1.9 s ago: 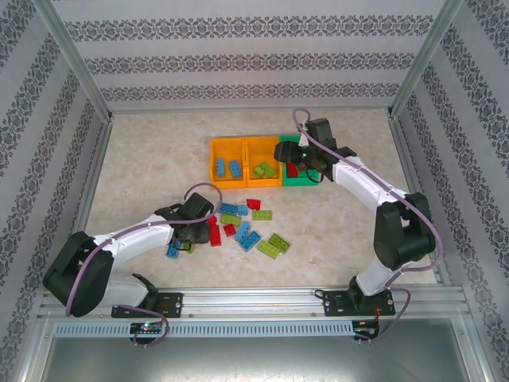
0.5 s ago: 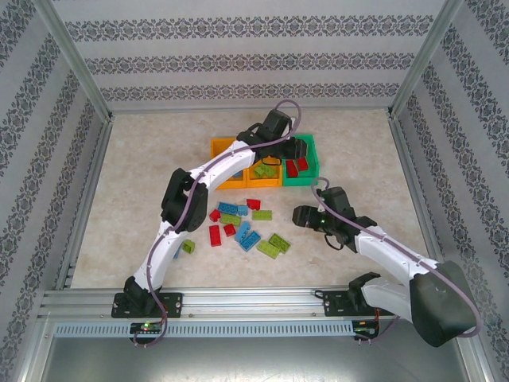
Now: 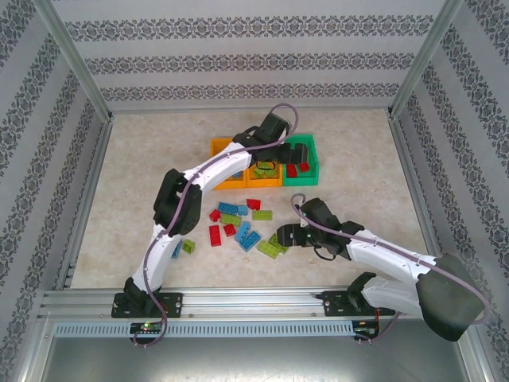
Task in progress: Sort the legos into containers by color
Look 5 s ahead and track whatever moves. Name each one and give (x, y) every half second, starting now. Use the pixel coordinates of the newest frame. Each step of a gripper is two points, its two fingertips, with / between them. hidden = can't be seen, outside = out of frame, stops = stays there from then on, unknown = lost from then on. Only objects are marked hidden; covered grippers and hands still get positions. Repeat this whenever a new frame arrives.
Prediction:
lime green brick: (279, 243) (279, 243) (288, 231) hidden hidden hidden hidden hidden (266, 170) stops
robot's left gripper: (277, 155)/(302, 156) (254, 166)/(280, 168) (237, 181)/(263, 182) (224, 187)/(251, 187) (210, 191)/(237, 190) (197, 194)/(226, 192) (180, 209)/(208, 205) (182, 214)/(210, 212) (169, 223)/(198, 218) (159, 246)/(187, 238) (159, 251)/(185, 243)
robot's right gripper: (280, 236)/(299, 235) (280, 245)/(294, 243) (289, 231)/(301, 232) (285, 234)/(304, 234) (284, 234)/(296, 233) (283, 220)/(290, 219) (265, 172)/(272, 172) (259, 161)/(273, 161) (257, 163)/(275, 163) stops

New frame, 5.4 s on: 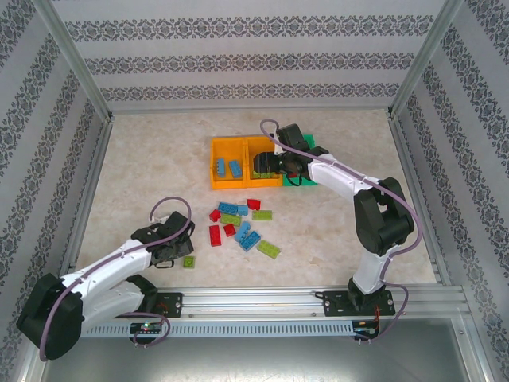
long lime green brick: (268, 249) (268, 249) (268, 249) (268, 249) (268, 249) (268, 249) (268, 249) (269, 247) (269, 246) (270, 242) (282, 219)
robot's left gripper: (165, 251)/(184, 245) (175, 244)/(183, 242) (194, 205)/(202, 203) (223, 160)/(230, 159) (226, 156)/(241, 155) (219, 161)/(240, 159) (216, 166)/(238, 163) (213, 176)/(234, 174) (212, 176)/(233, 173) (209, 178)/(231, 175) (198, 190)/(221, 186)
robot's right gripper: (258, 165)/(276, 165) (263, 168)/(282, 168) (268, 195)/(287, 192) (267, 215)/(287, 210) (262, 248)/(280, 238) (264, 261)/(282, 250) (267, 258)/(282, 248) (272, 254)/(280, 248) (266, 255)/(281, 245) (268, 248)/(274, 243) (279, 215)/(287, 212)

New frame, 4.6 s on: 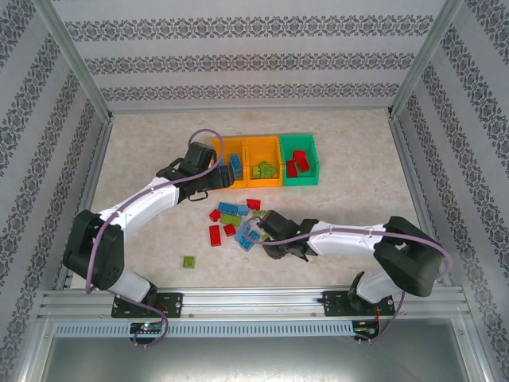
long lime green brick: (270, 241) hidden hidden hidden (257, 158) stops
robot's left gripper: (207, 179)/(229, 176) (195, 197)/(217, 194) (200, 207)/(222, 206) (202, 213)/(221, 213) (203, 217)/(218, 218) (204, 218)/(219, 219) (207, 214)/(220, 215) (211, 213)/(217, 214) (218, 188)/(225, 188) (281, 148)/(287, 148) (293, 148)/(303, 147)
robot's right gripper: (270, 246)/(277, 241) (276, 191)/(284, 189) (266, 158)/(273, 158) (259, 155)/(271, 156) (261, 156)/(275, 158) (267, 157)/(281, 158) (270, 156)/(284, 158) (272, 158)/(286, 160) (301, 159)/(318, 163) (309, 179)/(331, 186) (310, 186)/(332, 193)

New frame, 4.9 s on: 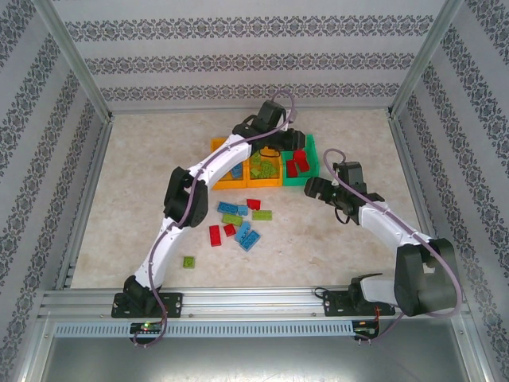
red curved brick: (254, 204) (254, 204) (254, 204) hidden hidden hidden (251, 203) (260, 194) hidden hidden (294, 167)
robot's left gripper: (296, 144)/(303, 143) (282, 152)/(301, 151) (249, 154)/(274, 154) (217, 171)/(242, 168) (201, 178)/(224, 171) (199, 181)/(222, 173) (199, 181)/(223, 173) (197, 183)/(221, 175) (181, 200)/(206, 192) (190, 220)/(217, 218) (197, 229)/(220, 227)
robot's right gripper: (310, 186)/(332, 194) (297, 192)/(319, 195) (265, 208)/(283, 201) (252, 212)/(265, 201) (249, 214)/(262, 202) (251, 213)/(261, 202) (253, 210)/(258, 205) (260, 205)/(264, 202) (293, 170)/(298, 169) (296, 167)/(305, 167) (295, 164)/(310, 166)

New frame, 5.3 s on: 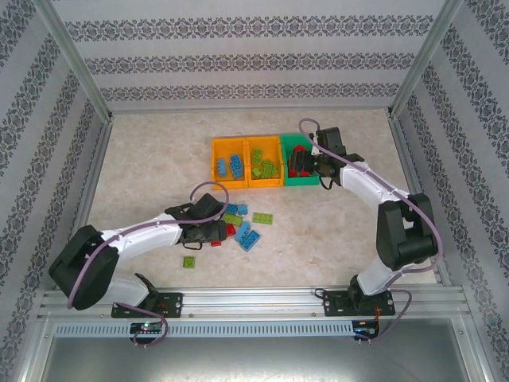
long red brick: (215, 236) hidden hidden hidden (305, 162) stops
robot's left gripper: (199, 234)/(220, 233) (201, 237)/(214, 236) (208, 230)/(216, 230) (263, 171)/(271, 172) (303, 154)/(310, 154) (294, 154)/(309, 154) (270, 156)/(296, 157) (228, 164)/(255, 164) (200, 177)/(228, 174) (189, 183)/(216, 179) (185, 185)/(213, 180)
robot's right gripper: (295, 162)/(313, 164) (299, 157)/(319, 160) (311, 163)/(331, 167) (317, 184)/(338, 189) (319, 188)/(339, 195) (316, 188)/(336, 195) (284, 207)/(305, 203) (254, 255)/(272, 237) (244, 256)/(262, 236) (242, 247)/(254, 233) (245, 239)/(257, 226)

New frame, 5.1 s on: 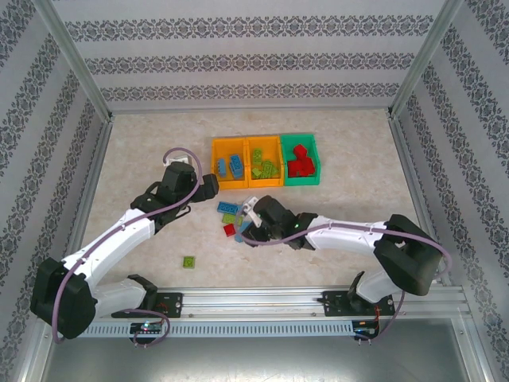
small lime green brick: (188, 262) (188, 262) (188, 262) hidden hidden hidden hidden hidden hidden (267, 159) hidden
robot's left gripper: (184, 186)/(211, 181) (171, 206)/(199, 201) (171, 237)/(200, 230) (176, 250)/(204, 245) (177, 261)/(200, 257) (185, 261)/(196, 259) (198, 237)/(207, 236) (235, 175)/(243, 174) (263, 146)/(272, 145) (253, 150)/(274, 150) (232, 159)/(259, 159)
robot's right gripper: (245, 232)/(257, 220) (232, 163)/(246, 159) (223, 149)/(236, 151) (221, 148)/(237, 151) (220, 148)/(237, 151) (227, 145)/(243, 149) (257, 152)/(274, 155) (278, 194)/(298, 196) (274, 209)/(295, 208) (266, 218)/(286, 215) (255, 222)/(274, 209)

